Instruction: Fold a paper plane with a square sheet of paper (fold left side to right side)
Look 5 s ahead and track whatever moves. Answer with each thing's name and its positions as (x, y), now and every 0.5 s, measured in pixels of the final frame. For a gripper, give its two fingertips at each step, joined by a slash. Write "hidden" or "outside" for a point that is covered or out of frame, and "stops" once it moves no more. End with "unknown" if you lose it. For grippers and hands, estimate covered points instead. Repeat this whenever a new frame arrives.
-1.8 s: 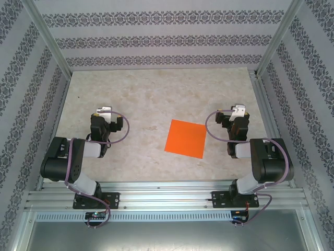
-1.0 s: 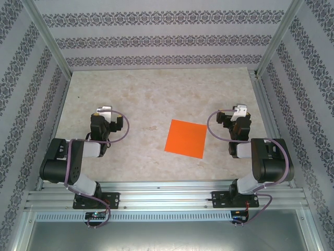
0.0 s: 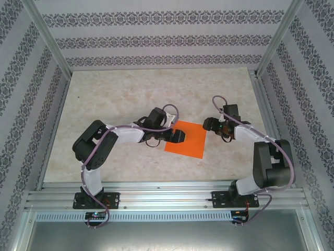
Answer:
orange paper sheet: (186, 139) (186, 139) (186, 138) (185, 138) (184, 136) (189, 122) (185, 107) (179, 102) (172, 110) (165, 124) (160, 135)
robot's left gripper: (175, 137)/(185, 138) (176, 139)/(186, 140) (176, 139)/(186, 140) (176, 139)/(186, 140) (174, 137)/(184, 138) (147, 121)/(156, 120) (151, 109)/(156, 114) (161, 110)/(162, 117) (159, 120)/(159, 120) (150, 139)/(150, 139) (147, 141)/(150, 141)
robot's right gripper: (205, 125)/(217, 130) (199, 125)/(210, 130) (193, 127)/(201, 131) (191, 129)/(197, 132) (191, 133)/(194, 135) (191, 116)/(192, 117) (189, 98)/(189, 98) (186, 100)/(185, 100) (191, 100)/(193, 101) (189, 122)/(198, 126) (174, 134)/(179, 136)

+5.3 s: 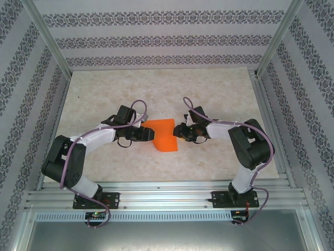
robot's left gripper: (148, 138)/(155, 138) (156, 138)/(163, 137) (159, 140)/(165, 139) (160, 139)/(166, 138) (158, 134)/(166, 134) (151, 139)/(161, 137) (153, 140)/(162, 138) stops
robot's right gripper: (173, 135)/(178, 137) (173, 125)/(178, 130) (161, 122)/(166, 127) (159, 125)/(161, 127) (161, 127)/(161, 127) (169, 129)/(169, 129) (172, 130)/(172, 130) (174, 128)/(177, 130) (182, 128)/(186, 130) (181, 130)/(185, 132) (177, 133)/(179, 134)

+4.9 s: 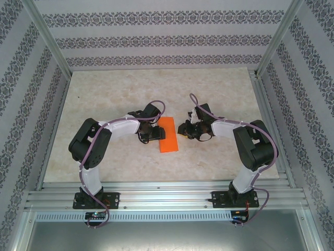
robot's left gripper: (153, 140)/(163, 139) (153, 141)/(163, 139) (153, 141)/(163, 139) (153, 141)/(163, 139) (153, 141)/(163, 140) (153, 141)/(163, 140) (154, 140)/(165, 139) (164, 129)/(171, 128) (170, 130)/(173, 130) (165, 134)/(167, 134) (162, 136)/(163, 136)
robot's right gripper: (177, 133)/(180, 134) (177, 133)/(179, 134) (176, 134)/(178, 135) (174, 136)/(176, 137) (172, 137)/(174, 137) stops

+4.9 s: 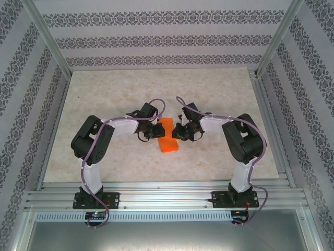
robot's left gripper: (162, 136)/(163, 136) (162, 136)/(164, 136) (162, 136)/(164, 136) (162, 136)/(164, 136) (161, 135)/(165, 135) (160, 129)/(164, 128) (160, 123)/(165, 122) (159, 116)/(164, 114) (155, 118)/(158, 117) (162, 123)/(165, 123) (161, 118)/(164, 117)
robot's right gripper: (173, 138)/(174, 139) (172, 137)/(174, 138) (169, 139)/(171, 140) (172, 145)/(173, 145) stops

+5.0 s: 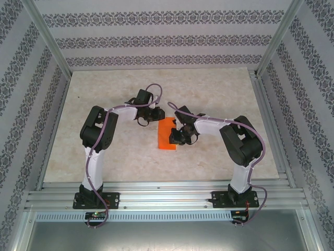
orange paper sheet: (167, 133) (167, 133) (167, 133) (167, 133) (167, 133) (167, 133) (167, 133) (171, 134) (174, 134) stops
robot's left gripper: (161, 118)/(164, 117) (160, 116)/(163, 115) (155, 114)/(158, 114) (162, 129)/(165, 129) (162, 130)/(165, 130) (162, 130)/(165, 130) (162, 130)/(166, 130) (165, 137)/(169, 137) (170, 142)/(174, 144) (176, 150)/(181, 153) (178, 156)/(183, 160)
robot's right gripper: (171, 144)/(172, 145) (171, 144)/(172, 145) (171, 144)/(172, 144) (171, 144)/(172, 144) (172, 138)/(174, 139) (169, 119)/(170, 119) (167, 119)/(169, 120) stops

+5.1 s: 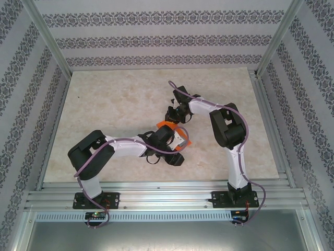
robot's left gripper: (178, 158)/(183, 162) (148, 131)/(154, 131) (145, 132)/(151, 130) (145, 133)/(151, 131) (147, 132)/(153, 133) (166, 145)/(172, 152) (168, 149)/(173, 158) (169, 150)/(172, 156) (168, 148)/(171, 154) (160, 138)/(166, 142) (162, 145)/(168, 146)
robot's right gripper: (167, 122)/(168, 122) (173, 111)/(179, 113) (181, 137)/(189, 139) (176, 144)/(184, 145) (182, 137)/(189, 140) (197, 136)/(202, 140) (197, 135)/(202, 140) (196, 136)/(201, 140) (184, 141)/(189, 144) (179, 149)/(185, 152) (177, 150)/(183, 153)

